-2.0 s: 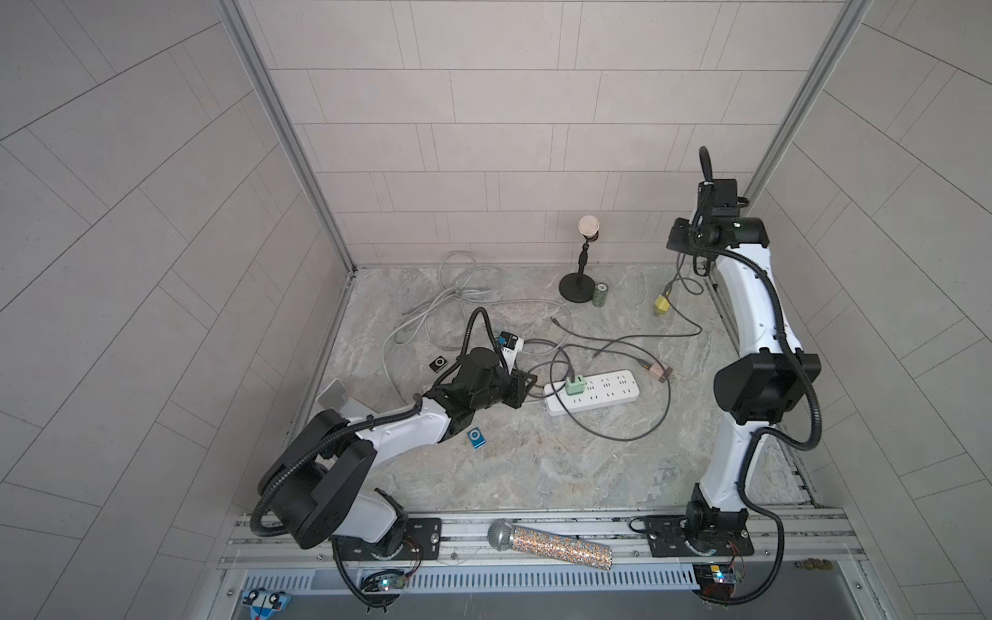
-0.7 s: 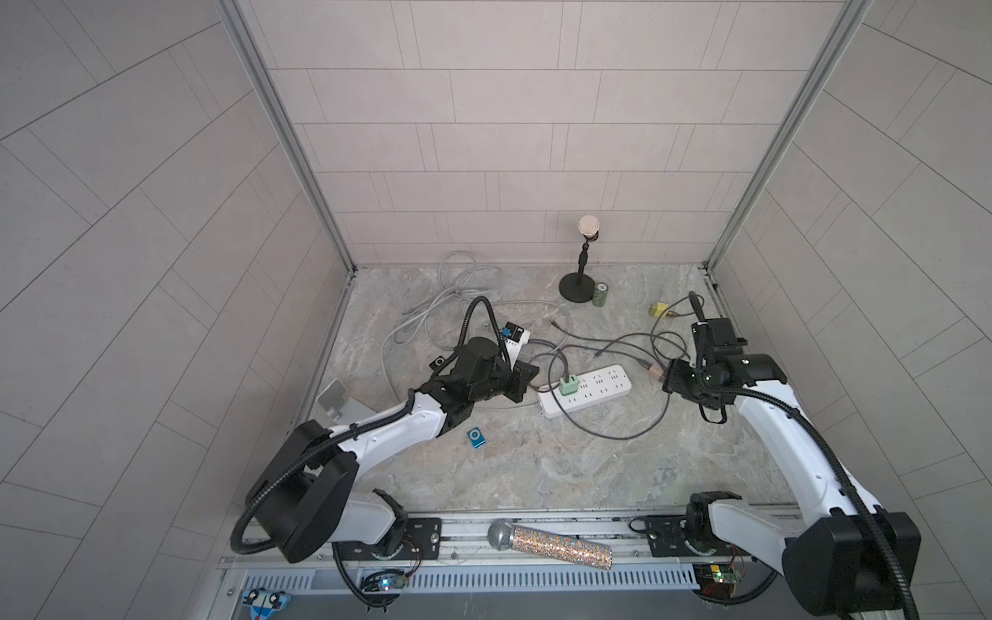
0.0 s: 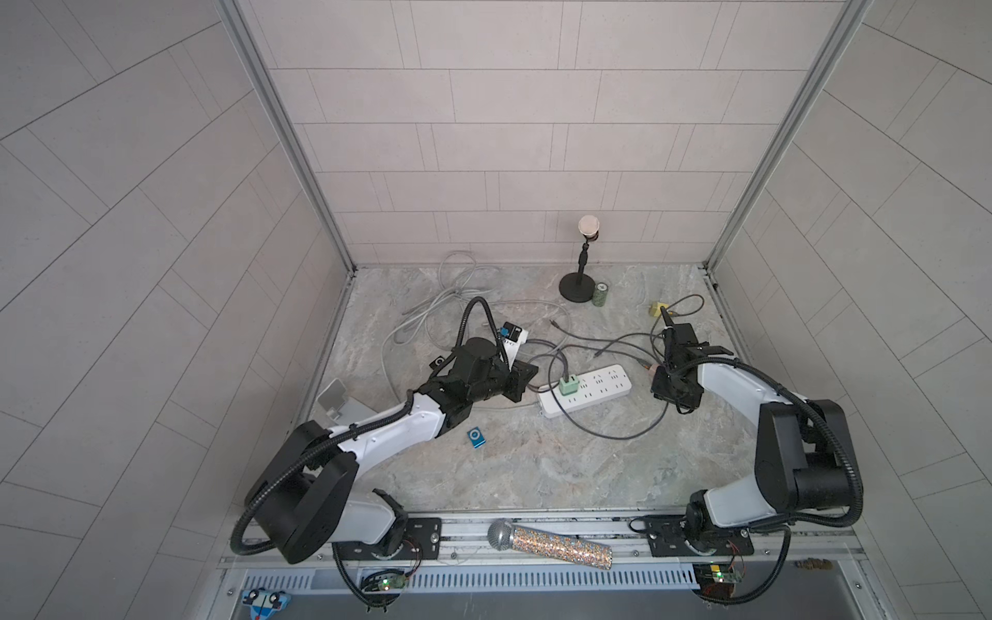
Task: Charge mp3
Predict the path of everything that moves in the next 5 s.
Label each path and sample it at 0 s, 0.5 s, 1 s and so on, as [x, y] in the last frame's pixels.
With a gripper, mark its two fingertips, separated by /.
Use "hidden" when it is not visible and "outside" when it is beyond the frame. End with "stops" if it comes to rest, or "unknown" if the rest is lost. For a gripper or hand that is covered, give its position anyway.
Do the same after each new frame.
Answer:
grey cable with green charger: [594, 380] [594, 381] [594, 372] [596, 359] [594, 345] [547, 339] [508, 347] [499, 328] [538, 335] [573, 349] [555, 356]
left gripper: [532, 380]/[538, 367] [527, 381]/[533, 369] [539, 368]/[545, 357] [574, 339]/[577, 332] [601, 316]/[601, 312] [549, 321]/[549, 317] [477, 339]/[474, 326] [452, 349]/[449, 335] [471, 360]/[471, 348] [493, 367]/[496, 356] [492, 351]/[495, 340]
right gripper: [663, 401]/[670, 398] [662, 403]/[667, 398] [669, 380]/[672, 375] [672, 350]/[674, 345] [668, 314]/[670, 309] [584, 305]/[586, 300] [479, 308]/[480, 303] [488, 275]/[490, 268] [579, 268]/[582, 262] [657, 272]/[661, 267] [630, 285]/[634, 280]

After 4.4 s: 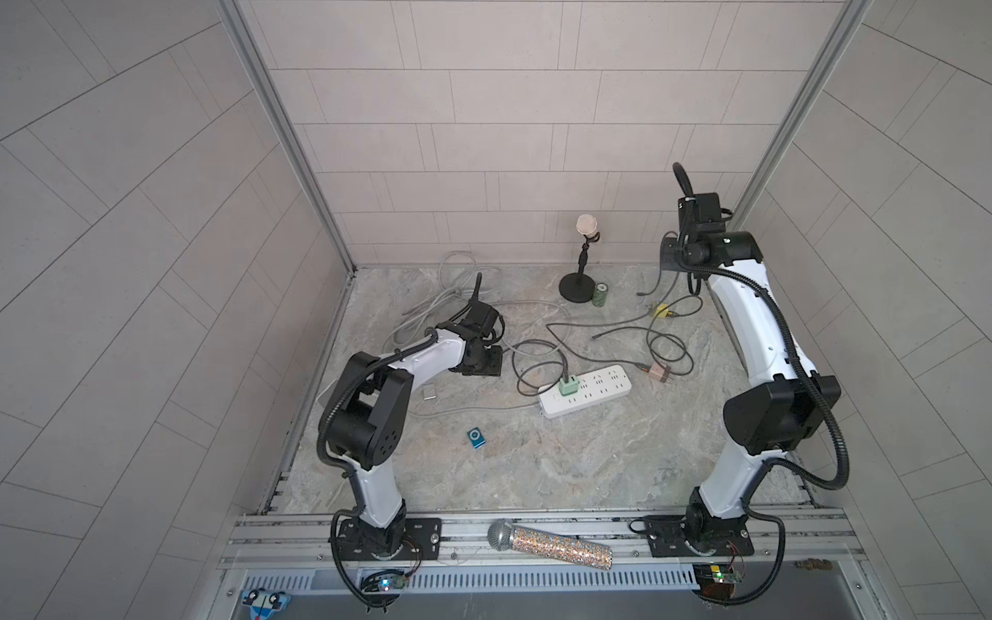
grey cable with green charger: [577, 347] [559, 354] [541, 362] [527, 366] stops
dark grey cable: [653, 341] [648, 351] [643, 361] [639, 369] stops
thin white cable: [473, 307] [473, 307] [473, 307] [473, 307] [473, 307] [473, 307] [486, 314] [500, 321] [508, 321] [510, 325] [511, 328]
left gripper: [493, 370]/[496, 360] [492, 354]/[495, 344] [491, 338]/[495, 327] [498, 321]/[502, 312] [508, 329]/[511, 321] [511, 333]/[515, 327] [509, 316]/[509, 311] [506, 299]/[504, 294] [513, 287]/[510, 282] [518, 298]/[517, 290] [524, 309]/[523, 297]
right gripper: [662, 270]/[667, 265] [635, 282]/[639, 277] [609, 295]/[612, 289] [572, 304]/[578, 299] [530, 324]/[535, 319] [519, 330]/[524, 324] [532, 319]/[536, 314] [544, 308]/[547, 303] [544, 307]/[547, 302] [545, 314]/[548, 309] [546, 320]/[549, 316]

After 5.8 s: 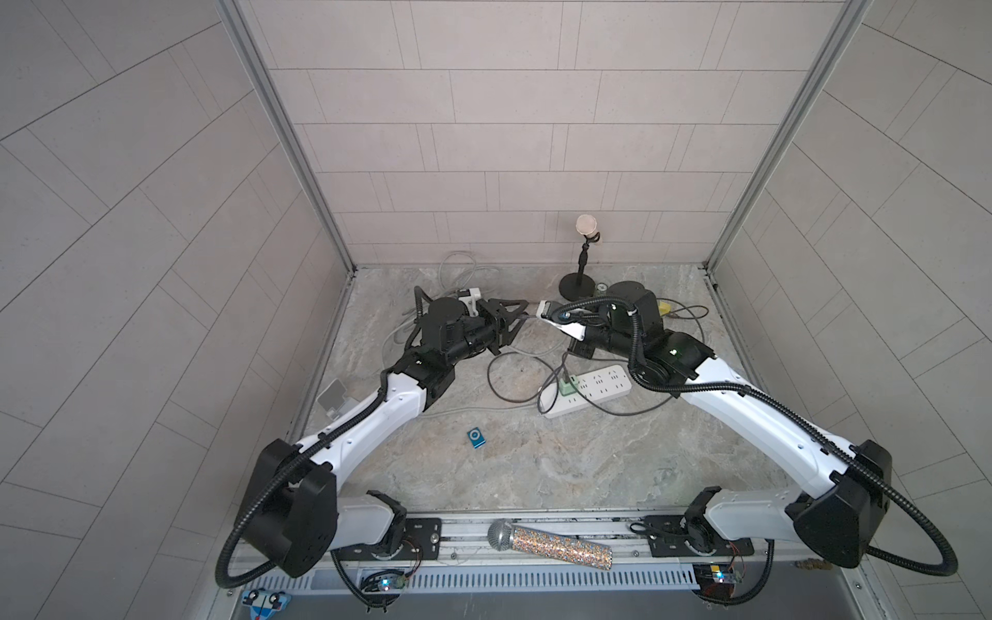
left gripper: [529, 315]/[527, 302] [528, 317]/[527, 308] [527, 320]/[527, 314] [523, 315]/[522, 310] [515, 304]/[514, 300] [508, 294]/[505, 289] [508, 291]/[505, 287] [509, 292]/[506, 288] [510, 292]/[507, 287] [489, 294]/[485, 289] [464, 327]/[461, 320]
right gripper: [547, 321]/[550, 315] [548, 325]/[550, 320] [548, 330]/[550, 325] [541, 327]/[543, 322] [528, 319]/[530, 315] [515, 312]/[517, 307] [513, 304]/[514, 300] [513, 305]/[515, 300] [512, 307]/[514, 302] [529, 305]/[532, 300] [554, 303]/[558, 299]

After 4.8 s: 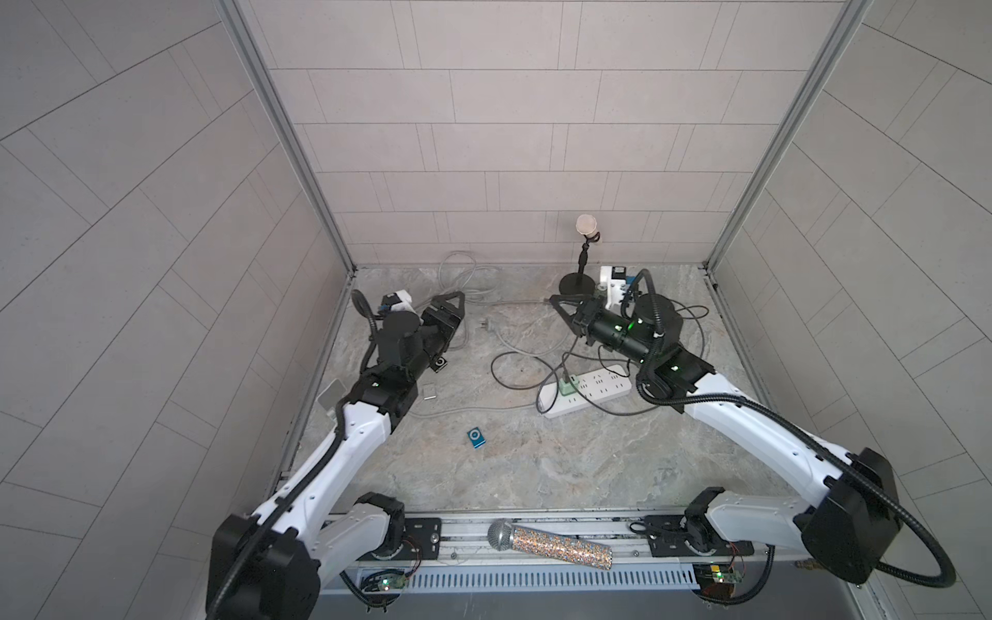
blue mp3 player: [476, 439] [476, 439] [476, 439] [476, 439] [479, 432] [489, 409] [499, 386] [525, 339] [542, 310] stops
left gripper: [465, 296]/[460, 291] [462, 391]/[462, 379] [468, 432]/[468, 422] [471, 441]/[481, 434] [474, 433]/[483, 426] [486, 410]/[493, 402] [497, 387]/[503, 378] [523, 339]/[528, 329] [541, 307]/[545, 296] stops
right gripper: [549, 301]/[553, 296] [565, 309]/[568, 304] [567, 312]/[570, 307] [572, 311]/[575, 307] [573, 315]/[577, 310] [573, 315]/[577, 311] [573, 316]/[577, 311] [567, 309]/[570, 305] [557, 306]/[559, 302] stops

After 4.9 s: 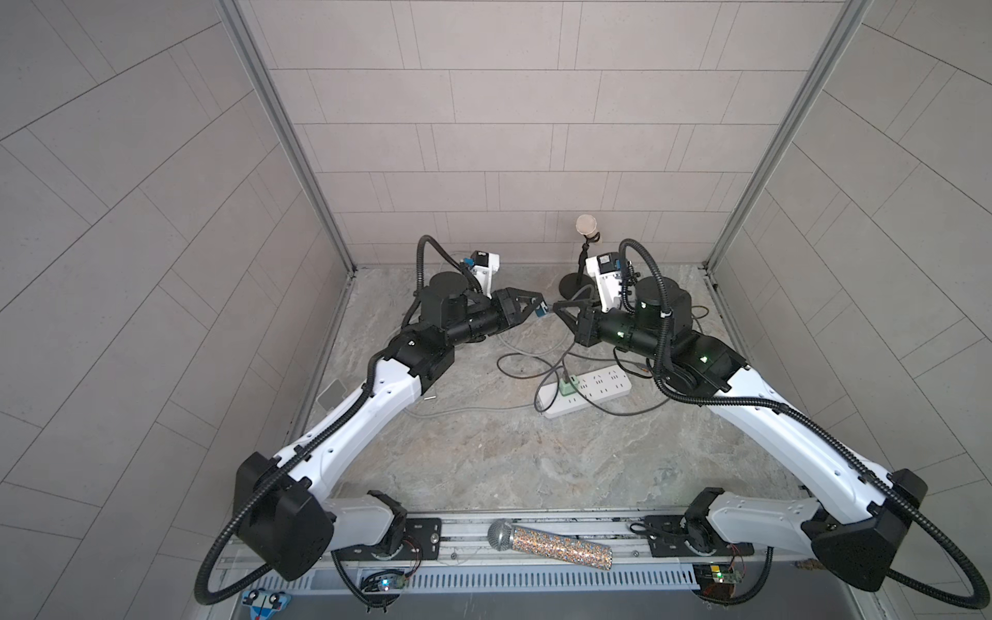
blue mp3 player: [541, 310] [540, 312] [540, 313] [542, 314] [544, 315] [542, 316] [542, 314] [543, 312] [543, 314] [539, 328] [533, 349]
left gripper: [538, 307]/[543, 296] [537, 309]/[543, 298] [537, 310]/[543, 299] [540, 311]/[545, 300] [542, 312]/[547, 302] [540, 313]/[547, 304] [541, 312]/[546, 302] [543, 310]/[548, 299] [544, 314]/[550, 303] [539, 328]/[546, 318] [532, 347]/[538, 338]
right gripper: [552, 308]/[553, 304] [551, 308]/[553, 304] [550, 309]/[554, 304] [552, 309]/[555, 305] [553, 312]/[556, 307] [551, 315]/[554, 310] [549, 313]/[553, 309] [550, 311]/[553, 306] [550, 314]/[553, 308] [551, 335]/[554, 327] [553, 366]/[556, 357]

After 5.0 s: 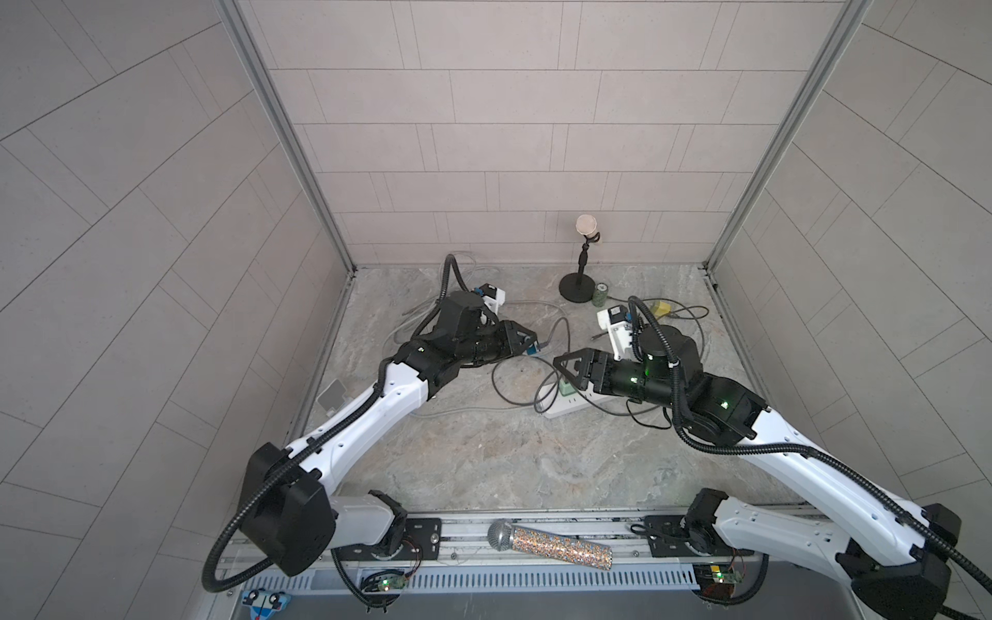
blue mp3 player: [533, 349] [459, 384] [447, 407] [448, 406] [448, 406] [448, 406] [448, 406] [448, 406] [448, 406] [448, 406] hidden
pink charger: hidden [659, 372] [659, 372] [659, 372] [663, 375] [667, 384] [664, 396] [658, 404] [654, 405] hidden [627, 332]
grey cable with green charger: [536, 370] [522, 375] stops
dark grey cable: [639, 369] [639, 369] [639, 369] [639, 369] [639, 369] [638, 371] [636, 373] [633, 374] [631, 371] [627, 359] [624, 346]
left gripper: [532, 347]/[538, 338] [455, 384]/[464, 375] [441, 394]/[453, 384] [443, 375]/[451, 363] [445, 369]/[448, 357] [446, 369]/[450, 357] [449, 370]/[453, 358] [449, 373]/[454, 361] [464, 374]/[468, 363] [532, 381]/[537, 370] [604, 387]/[611, 377]
right gripper: [553, 366]/[556, 357] [624, 366]/[627, 355] [650, 369]/[661, 365] [640, 363]/[654, 366] [639, 361]/[654, 365] [647, 372]/[664, 377] [648, 385]/[666, 392] [644, 396]/[662, 403] [642, 397]/[658, 401] [636, 370]/[646, 368] [620, 344]/[628, 333]

